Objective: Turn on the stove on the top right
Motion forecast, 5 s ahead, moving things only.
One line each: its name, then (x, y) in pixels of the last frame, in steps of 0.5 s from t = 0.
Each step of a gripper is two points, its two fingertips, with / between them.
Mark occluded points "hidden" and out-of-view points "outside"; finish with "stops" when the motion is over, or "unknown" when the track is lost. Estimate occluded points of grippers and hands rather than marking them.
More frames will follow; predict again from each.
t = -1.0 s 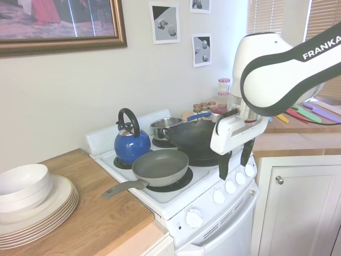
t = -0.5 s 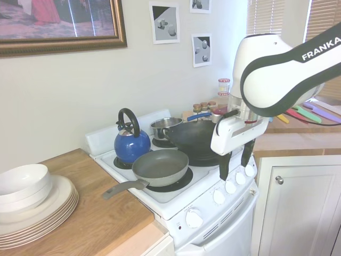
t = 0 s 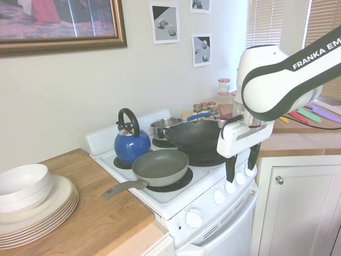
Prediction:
gripper: (249, 168)/(232, 178) (255, 174)/(239, 183) (257, 173)/(242, 182) (255, 175)/(244, 182) (252, 176)/(248, 179) (250, 174)/(250, 174) (251, 176)/(251, 176) (248, 174)/(248, 174) (246, 174)/(246, 174) stops

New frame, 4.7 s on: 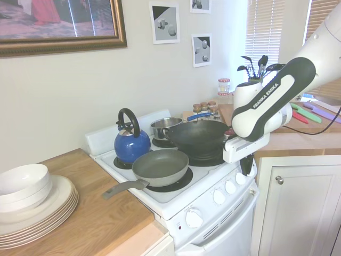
gripper: (246, 174)/(246, 174) (244, 174)/(244, 174) (242, 174)/(242, 174) (238, 177)/(238, 177) (240, 183)/(240, 183) (241, 185)/(241, 185) (242, 184)/(242, 184) (238, 186)/(238, 186) (244, 188)/(244, 188) (247, 186)/(245, 187) (251, 182)/(243, 187)

